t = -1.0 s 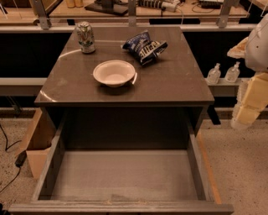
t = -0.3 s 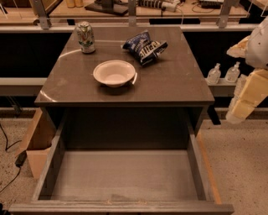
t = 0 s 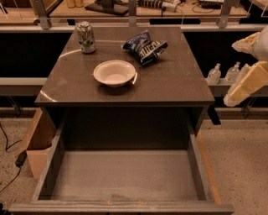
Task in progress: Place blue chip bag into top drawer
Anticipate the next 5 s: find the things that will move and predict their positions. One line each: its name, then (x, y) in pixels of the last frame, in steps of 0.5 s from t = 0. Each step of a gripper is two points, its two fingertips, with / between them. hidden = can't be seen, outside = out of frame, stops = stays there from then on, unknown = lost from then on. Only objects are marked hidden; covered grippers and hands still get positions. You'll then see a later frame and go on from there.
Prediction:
robot gripper: (227, 102)/(233, 46) (223, 88)/(231, 35) (216, 80)/(229, 31) (198, 74)/(219, 32) (185, 69)/(209, 33) (173, 65)/(199, 33) (161, 62)/(186, 32) (149, 59)/(174, 31) (141, 57)/(164, 31) (140, 55)/(159, 36) (140, 54)/(154, 41)

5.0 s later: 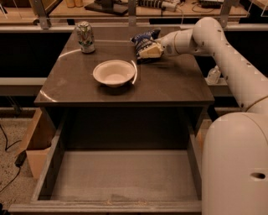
blue chip bag: (148, 46) (151, 45) (154, 44) (157, 43) (160, 43) (166, 42) (159, 61) (148, 86) (139, 111) (140, 133) (142, 145)
robot gripper: (140, 54)/(154, 41) (147, 50)/(158, 38) (154, 45)/(162, 36) (160, 42)/(165, 34) (162, 42)/(167, 34) (170, 40)/(175, 30) (164, 59)/(169, 50) (152, 83)/(158, 75) (143, 108)/(148, 99) (142, 129)/(147, 120) (141, 141)/(146, 131)

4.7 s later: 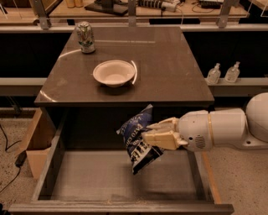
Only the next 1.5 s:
blue chip bag: (141, 140) (143, 148) (146, 156) (147, 161)
robot gripper: (142, 136)/(147, 127) (140, 143)/(145, 134) (137, 151)/(143, 140) (136, 156)/(142, 145)

